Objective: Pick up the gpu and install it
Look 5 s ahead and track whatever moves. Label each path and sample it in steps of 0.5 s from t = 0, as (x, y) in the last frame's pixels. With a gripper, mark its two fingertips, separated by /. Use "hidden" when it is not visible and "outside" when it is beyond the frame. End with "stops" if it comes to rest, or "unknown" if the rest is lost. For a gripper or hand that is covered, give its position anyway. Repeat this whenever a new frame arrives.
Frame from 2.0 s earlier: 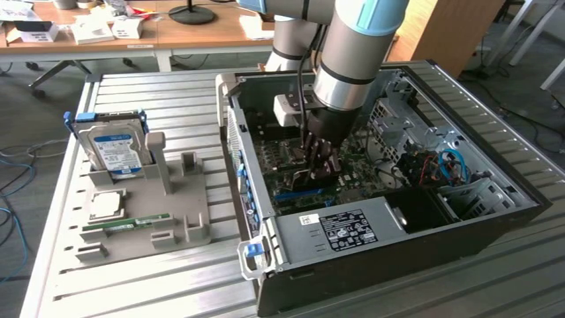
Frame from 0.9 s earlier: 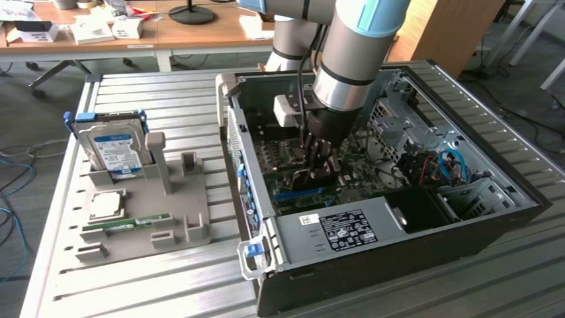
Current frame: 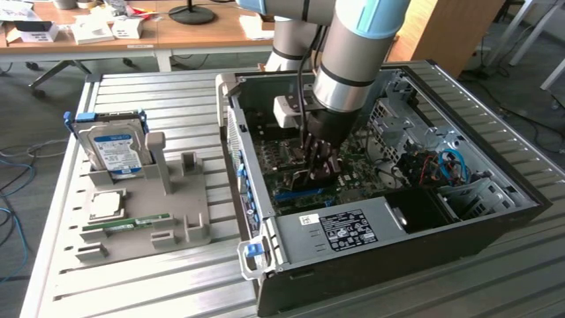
gripper: (307, 175)/(310, 182) (307, 175)/(310, 182) (307, 175)/(310, 182) (306, 175)/(309, 182) (306, 175)/(309, 182) (306, 175)/(309, 182) (306, 174)/(310, 184) (306, 172)/(310, 182) (307, 168)/(311, 178) (308, 163)/(313, 173) (310, 156)/(315, 167)

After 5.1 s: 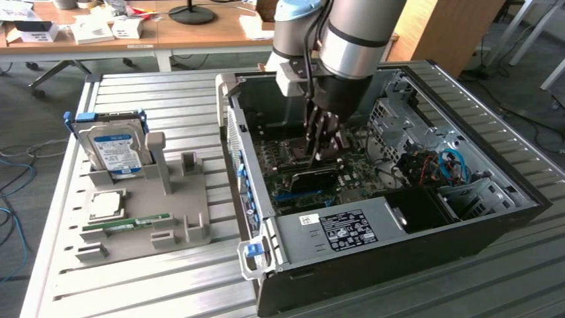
gripper: (310, 155)/(315, 165) (312, 149)/(317, 159) (313, 143)/(318, 154) (313, 142)/(318, 153) (313, 142)/(318, 153) (313, 142)/(318, 153) (314, 144)/(318, 151) (316, 147)/(316, 148) (316, 147)/(316, 148) (315, 149)/(316, 149) (315, 152)/(315, 152)

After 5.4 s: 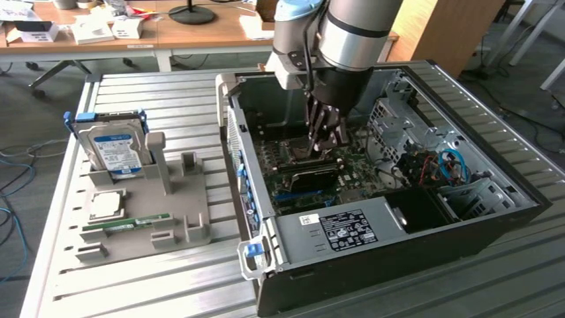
gripper: (313, 155)/(313, 155) (313, 156)/(313, 156) (313, 157)/(313, 157) (313, 157)/(313, 157) (309, 158)/(309, 158) (309, 159)/(309, 159) (307, 162)/(307, 162) (305, 165)/(305, 165) stops

